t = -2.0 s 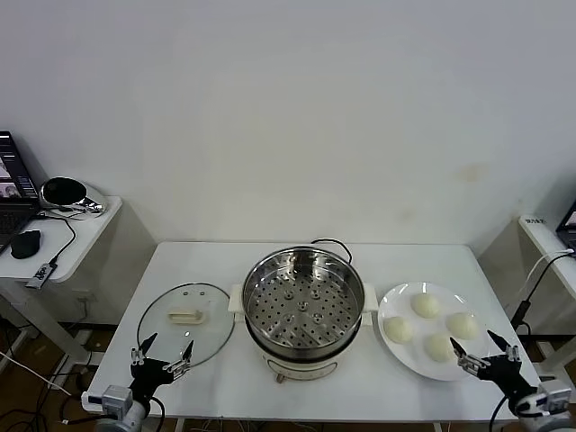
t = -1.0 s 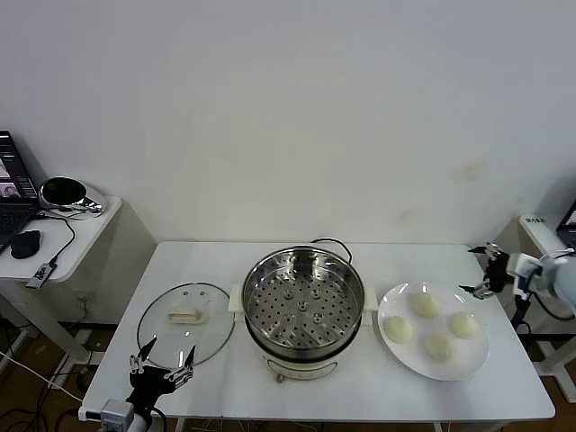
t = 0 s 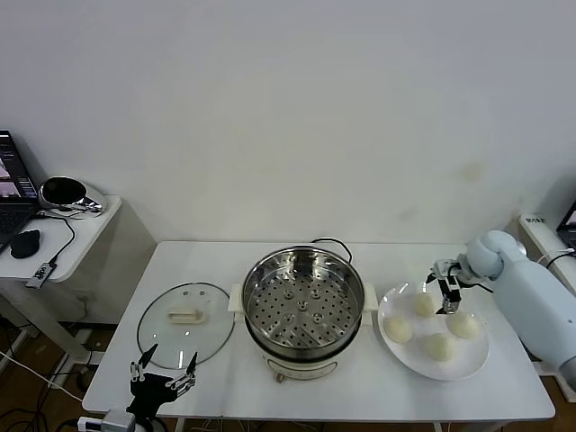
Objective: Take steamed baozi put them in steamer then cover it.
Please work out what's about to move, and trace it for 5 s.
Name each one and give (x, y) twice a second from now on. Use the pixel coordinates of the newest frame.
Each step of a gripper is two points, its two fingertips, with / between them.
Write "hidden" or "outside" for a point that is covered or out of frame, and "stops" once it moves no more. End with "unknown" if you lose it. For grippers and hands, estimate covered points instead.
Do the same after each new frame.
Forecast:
white baozi: (426, 305) (426, 305) (426, 305) (424, 301) (415, 262) (346, 226) (310, 237) (303, 250) (301, 262) (299, 273) (299, 275)
robot's left gripper: (159, 342)/(198, 350) (160, 344)/(198, 352) (160, 345)/(199, 353) (162, 343)/(200, 352) (159, 337)/(198, 345) stops
robot's right gripper: (426, 285)/(433, 314) (422, 287)/(429, 315) (423, 289)/(428, 313) (425, 284)/(430, 305) (394, 232)/(400, 253) (317, 211)/(334, 230) (292, 240)/(316, 248) (290, 261)/(314, 266) (290, 272)/(313, 277) (286, 267)/(318, 274) (295, 230)/(325, 252)

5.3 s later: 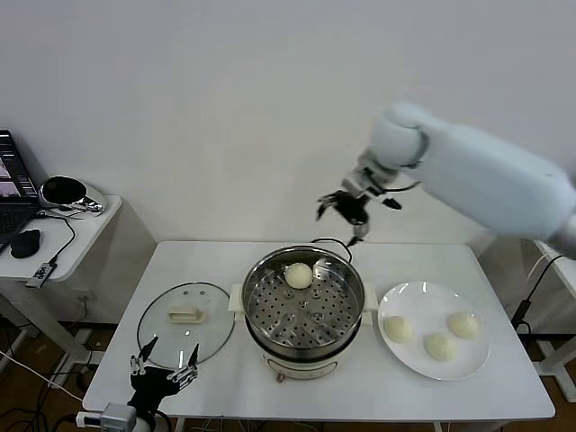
white baozi: (398, 329) (398, 329) (398, 329) (398, 329) (398, 329) (400, 326) (405, 321) (372, 311) (329, 298) (287, 286) (275, 289)
robot's left gripper: (160, 335)/(200, 342) (165, 337)/(205, 345) (165, 340)/(204, 348) (163, 344)/(203, 352) (167, 345)/(206, 353) (167, 346)/(206, 354) (171, 345)/(209, 352) (169, 337)/(208, 345) (160, 330)/(200, 337) (160, 326)/(200, 331) (161, 325)/(202, 330)
robot's right gripper: (349, 220)/(369, 250) (410, 257)/(420, 291) (417, 292)/(424, 324) (406, 308)/(412, 339) (399, 314)/(405, 344) (397, 316)/(402, 342) (406, 310)/(410, 330) (391, 257)/(397, 279) (322, 248)/(328, 271) (278, 275)/(283, 296) (267, 289)/(272, 310)

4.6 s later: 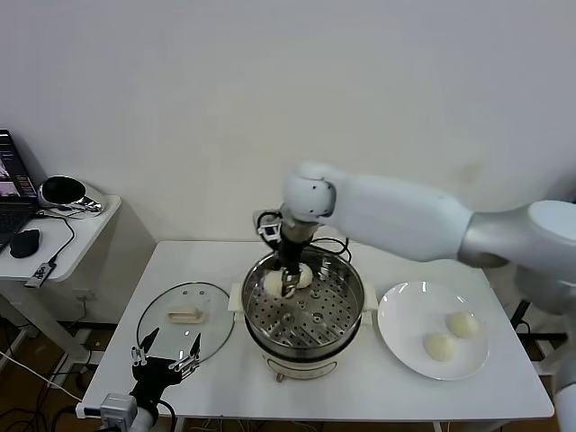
white baozi: (278, 283) (274, 290) (270, 296) (267, 301) stops
white baozi: (439, 347) (439, 347) (439, 347) (439, 347) (439, 347) (439, 347) (439, 347) (439, 347) (439, 346) (444, 339) (411, 316)
robot's left gripper: (160, 326)/(201, 331) (162, 325)/(202, 330) (166, 325)/(206, 331) (169, 331)/(208, 337) (171, 341)/(211, 347) (173, 347)/(212, 354) (172, 349)/(211, 355) (172, 350)/(210, 356) (173, 350)/(211, 356) (177, 349)/(215, 354) (179, 345)/(216, 351)
robot's right gripper: (273, 279)/(279, 301) (266, 287)/(272, 311) (291, 259)/(300, 291) (383, 257)/(395, 291) (427, 309)/(440, 343) (438, 332)/(449, 366) (437, 328)/(446, 361) (433, 326)/(442, 358) (436, 330)/(443, 356) (440, 327)/(446, 349) (439, 318)/(442, 331)

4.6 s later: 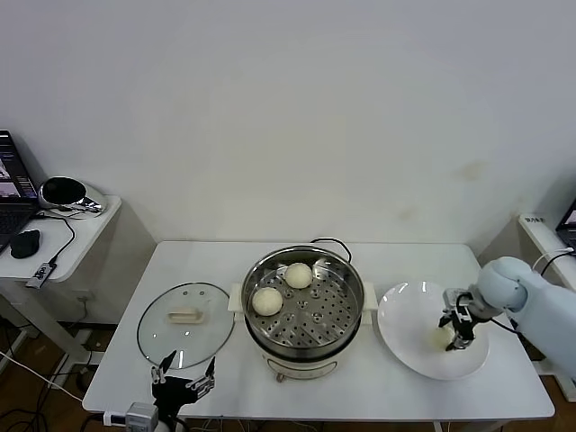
white baozi: (445, 337) (403, 311) (361, 285) (325, 269) (312, 293) (301, 316) (296, 327) stops
robot's left gripper: (178, 349)/(216, 354) (178, 343)/(215, 349) (169, 333)/(208, 338) (164, 330)/(204, 334) (164, 331)/(204, 334) (165, 331)/(205, 334) (164, 331)/(204, 334) (167, 329)/(207, 332) (172, 331)/(211, 337) (167, 342)/(206, 347) (166, 347)/(205, 352)
robot's right gripper: (442, 327)/(447, 348) (433, 309)/(436, 322) (371, 258)/(377, 269) (310, 266)/(322, 275) (303, 296)/(318, 299) (294, 319)/(308, 318) (286, 331)/(309, 329) (295, 295)/(333, 303) (383, 256)/(402, 288) (442, 277)/(450, 308) (464, 301)/(474, 332)

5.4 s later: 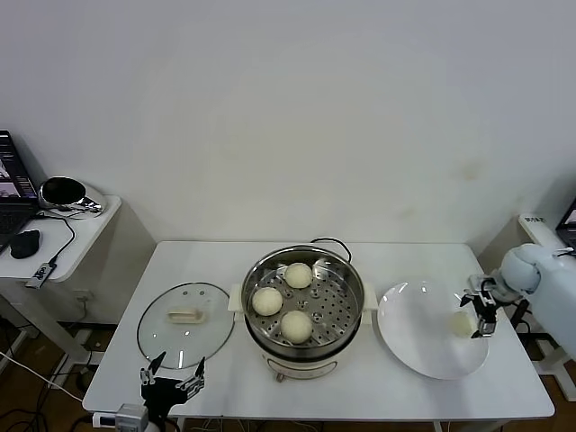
white baozi: (463, 325) (463, 325) (463, 323) (463, 307) (401, 257) (343, 269) (338, 282) (332, 295) stops
robot's left gripper: (167, 349)/(205, 354) (167, 349)/(205, 354) (167, 349)/(206, 354) (169, 344)/(207, 350) (163, 332)/(202, 337) (160, 324)/(199, 329) (162, 322)/(202, 326) (165, 322)/(205, 326) (161, 318)/(202, 321) (154, 311)/(195, 311) (138, 299)/(181, 303)
robot's right gripper: (462, 306)/(470, 336) (457, 308)/(466, 338) (461, 311)/(467, 334) (457, 293)/(463, 316) (392, 247)/(398, 271) (339, 262)/(347, 286) (331, 279)/(338, 302) (331, 278)/(338, 309) (338, 242)/(339, 276) (381, 192)/(362, 222) (445, 222)/(414, 233)

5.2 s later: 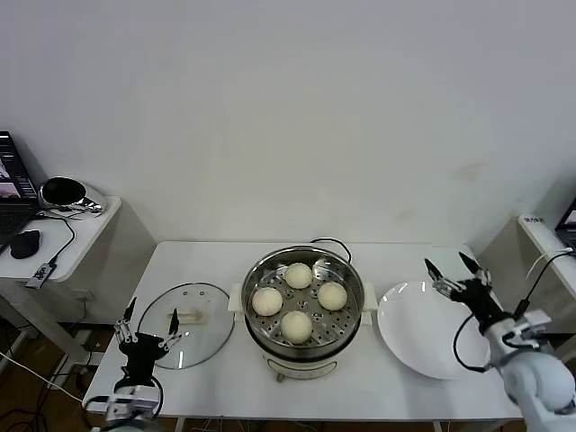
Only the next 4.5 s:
glass lid with cream handle: (185, 325) (185, 325) (185, 325) (185, 325) (185, 325) (185, 325) (185, 324) (185, 323) (180, 325) (160, 318)
robot's left gripper: (136, 296)/(177, 306) (164, 302)/(183, 321) (171, 299)/(181, 321) (171, 294)/(178, 316) (170, 290)/(177, 312) (171, 285)/(180, 306) (172, 282)/(181, 303) (174, 289)/(180, 301) (175, 294)/(175, 296) (151, 287)/(152, 289)
robot's right gripper: (461, 253)/(429, 257) (476, 281)/(444, 278) (476, 293)/(443, 289) (475, 298)/(442, 294) (476, 302)/(443, 298) (478, 306)/(445, 301) (479, 309)/(445, 304) (478, 309)/(445, 305) (481, 306)/(447, 301) (478, 298)/(444, 292)

